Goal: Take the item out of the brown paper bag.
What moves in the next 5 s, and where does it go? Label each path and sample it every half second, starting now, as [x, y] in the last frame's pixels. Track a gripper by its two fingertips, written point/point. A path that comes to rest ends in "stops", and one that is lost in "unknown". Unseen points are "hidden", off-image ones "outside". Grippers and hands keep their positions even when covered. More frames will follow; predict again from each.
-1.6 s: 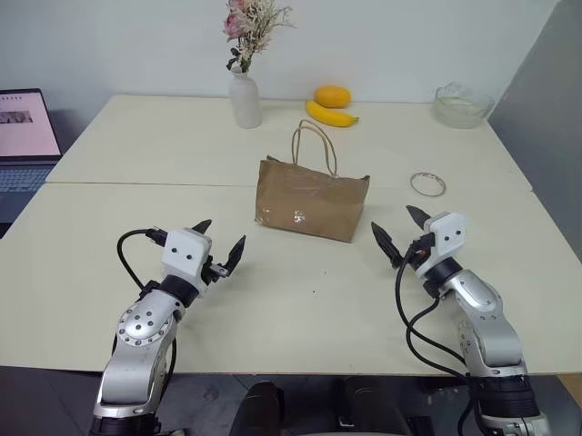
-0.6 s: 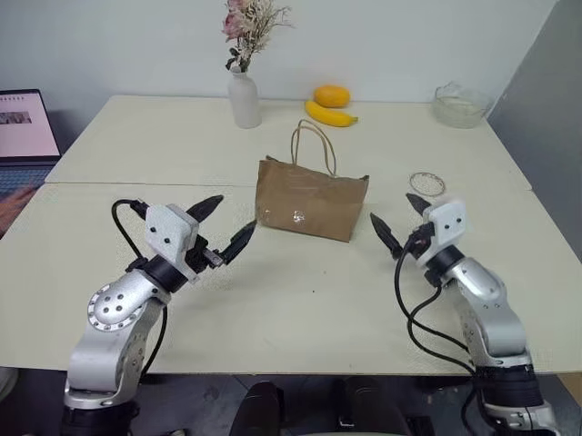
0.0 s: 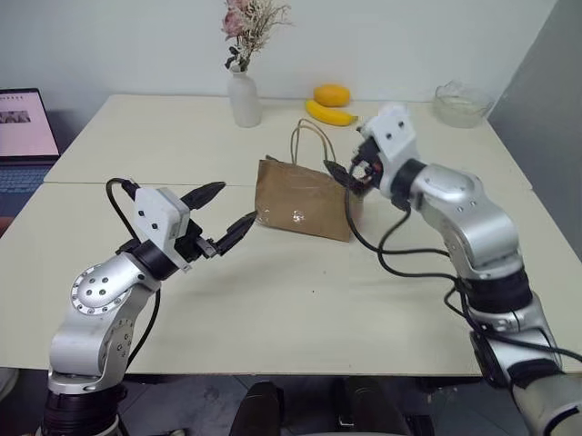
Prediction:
brown paper bag: [310, 199] [310, 199] [306, 196] [290, 185] [295, 189] [297, 188] [300, 190] [303, 193] [303, 193] [303, 193] [302, 199]
left gripper: [226, 183]/[257, 211] [226, 189]/[258, 216] [226, 196]/[258, 222] [223, 204]/[255, 229] [224, 203]/[256, 229] [225, 202]/[256, 228] [226, 202]/[257, 228] [225, 204]/[256, 229] [221, 187]/[249, 207] [230, 142]/[240, 148] [252, 151]/[256, 154]
right gripper: [324, 161]/[356, 129] [312, 143]/[329, 124] [298, 122]/[303, 114] [281, 98]/[284, 94] [284, 105]/[287, 100] [287, 101]/[291, 97] [290, 108]/[295, 101] [295, 127]/[306, 110] [324, 172]/[346, 139] [343, 242]/[367, 209] [353, 254]/[383, 222]

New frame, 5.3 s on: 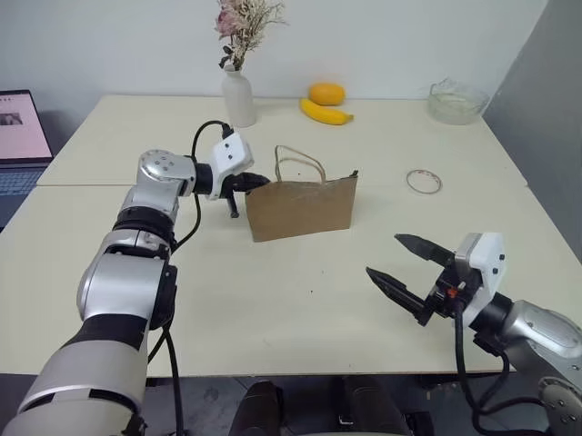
brown paper bag: [301, 206] [312, 257] [315, 256] [316, 255] [316, 255] [316, 255] [316, 255] [316, 249] [316, 234] [316, 230] [325, 215]
left gripper: [267, 179]/[271, 182] [267, 272]/[270, 275] [287, 288]/[280, 312] [305, 294]/[294, 323] [314, 295]/[303, 323] [315, 298]/[304, 326] [318, 303]/[310, 325] [329, 270]/[328, 277] [330, 235]/[330, 239] [328, 225]/[328, 230] [323, 186]/[324, 190]
right gripper: [366, 267]/[395, 235] [378, 282]/[401, 245] [374, 327]/[386, 279] [371, 342]/[378, 291] [368, 344]/[376, 293] [369, 349]/[375, 297] [369, 353]/[373, 300] [357, 355]/[362, 303] [324, 344]/[329, 295] [322, 308]/[323, 295] [333, 298]/[334, 294]

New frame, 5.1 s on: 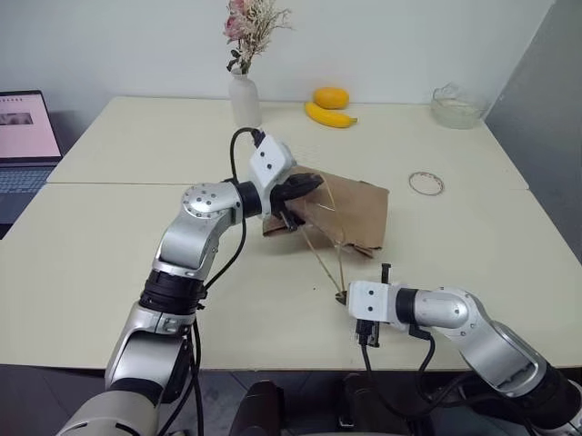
brown paper bag: [327, 212] [330, 213] [330, 213] [328, 213] [318, 206] [309, 205] [310, 209] [310, 213] stops
red ketchup bottle: hidden [316, 218] [317, 217] [318, 218] [311, 215] [302, 215] [302, 215] [302, 216] [303, 218] stops
left gripper: [322, 176]/[324, 181] [323, 161]/[324, 166] [322, 151]/[323, 155] [320, 146]/[321, 151] [303, 100]/[304, 104] [299, 87]/[302, 92] [309, 103]/[311, 108] [318, 111]/[319, 116] [314, 112]/[316, 118] [312, 111]/[314, 116] [312, 109]/[314, 113]
right gripper: [336, 298]/[336, 294] [342, 297]/[343, 294] [345, 295]/[346, 291] [348, 294]/[349, 290] [351, 299]/[352, 296] [345, 300]/[346, 297] [346, 324]/[345, 288] [336, 290]/[342, 245] [301, 247]/[304, 210] [291, 238]/[291, 210] [295, 236]/[292, 210]

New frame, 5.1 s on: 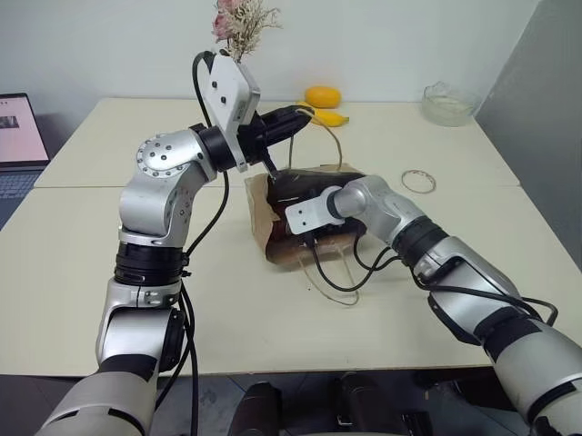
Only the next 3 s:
brown paper bag: [308, 213] [310, 216] [309, 210] [308, 209] [305, 207] [305, 205] [301, 203]
red ketchup bottle: [304, 222] [315, 213] [340, 162] [403, 156] [414, 237] [413, 236] [409, 233]
left gripper: [312, 108]/[314, 113] [303, 111]/[306, 115] [299, 112]/[302, 116] [298, 115]/[301, 119] [291, 115]/[295, 121] [272, 113]/[280, 124] [228, 135]/[250, 158]
right gripper: [296, 235]/[293, 210] [306, 229]/[302, 203] [335, 196]/[346, 147] [392, 190]/[404, 150] [386, 251]/[395, 220] [334, 249]/[356, 202] [328, 235]/[356, 194]

